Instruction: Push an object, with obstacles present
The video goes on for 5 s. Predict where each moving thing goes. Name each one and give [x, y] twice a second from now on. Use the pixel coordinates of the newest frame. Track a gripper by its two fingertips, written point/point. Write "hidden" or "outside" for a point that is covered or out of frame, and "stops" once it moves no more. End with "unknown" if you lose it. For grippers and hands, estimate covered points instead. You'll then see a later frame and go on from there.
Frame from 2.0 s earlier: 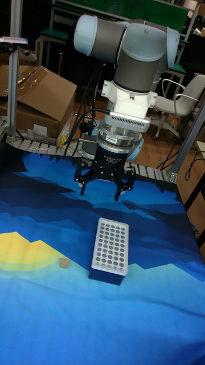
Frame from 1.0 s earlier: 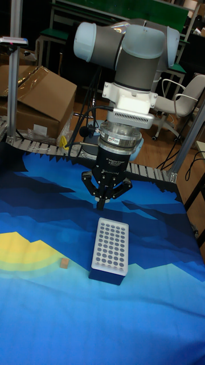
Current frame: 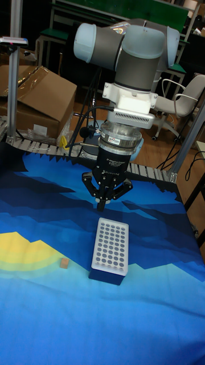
black two-finger gripper: [99, 211]/[102, 211] [99, 211]/[102, 211] [99, 211]/[102, 211] [99, 211]/[102, 212] [98, 211]/[101, 212] [98, 211]/[101, 212] [97, 211]/[100, 211] [92, 208]/[95, 209] [87, 206]/[90, 206] [85, 202]/[88, 202] [83, 198]/[86, 199]

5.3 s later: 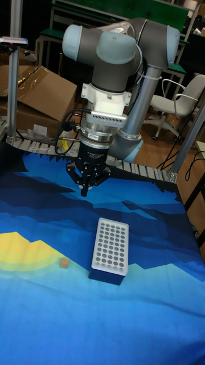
black two-finger gripper: [82, 196]/[85, 196] [81, 198]/[84, 198] [80, 200]/[83, 200] [79, 202]/[82, 202] [80, 211]/[82, 211] [80, 220]/[83, 221] [79, 233]/[81, 234] [77, 249]/[80, 250] [75, 257]/[78, 257] [73, 252]/[76, 253] [72, 248]/[74, 249]

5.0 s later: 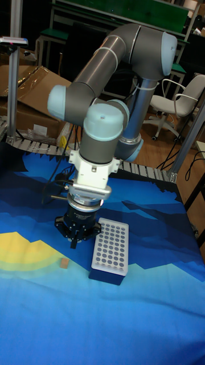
small wooden cube: [64, 263] [64, 263] [64, 263] [64, 264] [64, 264] [66, 272] [67, 281] [68, 287] stops
black two-finger gripper: [72, 248]/[74, 249] [68, 251]/[71, 252] [65, 254]/[67, 254] [62, 257]/[65, 257] [61, 259]/[64, 260] [63, 267]/[66, 268] [64, 276]/[67, 276] [67, 282]/[70, 283] [62, 283]/[65, 284] [53, 284]/[56, 284] [51, 285]/[54, 286]

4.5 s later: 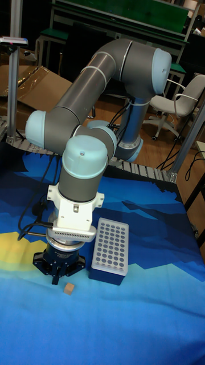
small wooden cube: [69, 289] [69, 289] [69, 289] [71, 289] [74, 289] [75, 289] [77, 289] [85, 290] [94, 293] [103, 295] [112, 298]
black two-finger gripper: [53, 284]/[56, 284] [51, 285]/[54, 286] [49, 286]/[52, 287] [56, 290]/[59, 290] [65, 294]/[68, 295] [66, 293]/[69, 293] [69, 292]/[72, 292] [77, 293]/[80, 293] [86, 295]/[89, 295] [95, 297]/[97, 298] [103, 300]/[106, 301]

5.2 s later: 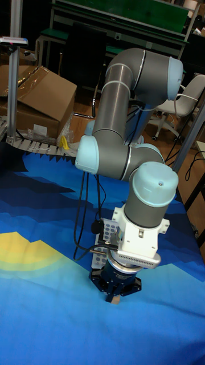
small wooden cube: [115, 299] [124, 298] [131, 297] [133, 297] [134, 297] [134, 297] [134, 297] [134, 297] hidden hidden [134, 296]
black two-finger gripper: [107, 301]/[110, 302] [115, 300]/[118, 301] [122, 299]/[125, 300] [122, 298]/[125, 299] [118, 303]/[121, 304] [112, 309]/[115, 310] [110, 312]/[113, 312] [111, 312]/[114, 312] [120, 311]/[124, 311] [130, 310]/[133, 311] [133, 308]/[136, 308]

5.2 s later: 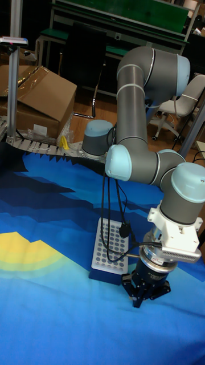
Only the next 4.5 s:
small wooden cube: [134, 296] [132, 287] [132, 280] [133, 275] [132, 274] [132, 273] [132, 271] [133, 264] [134, 260] hidden
blue tube rack box with white perforated top: [109, 251] [109, 250] [109, 247] [109, 242] [109, 242] [109, 242] [109, 242] [108, 238] [108, 239] [107, 249]
black two-finger gripper: [135, 307]/[138, 308] [133, 295]/[136, 296] [134, 289]/[137, 290] [136, 284]/[139, 285] [134, 284]/[137, 285] [132, 283]/[135, 284] [132, 281]/[135, 282] [134, 272]/[137, 273] [134, 269]/[137, 270] [133, 272]/[136, 273]

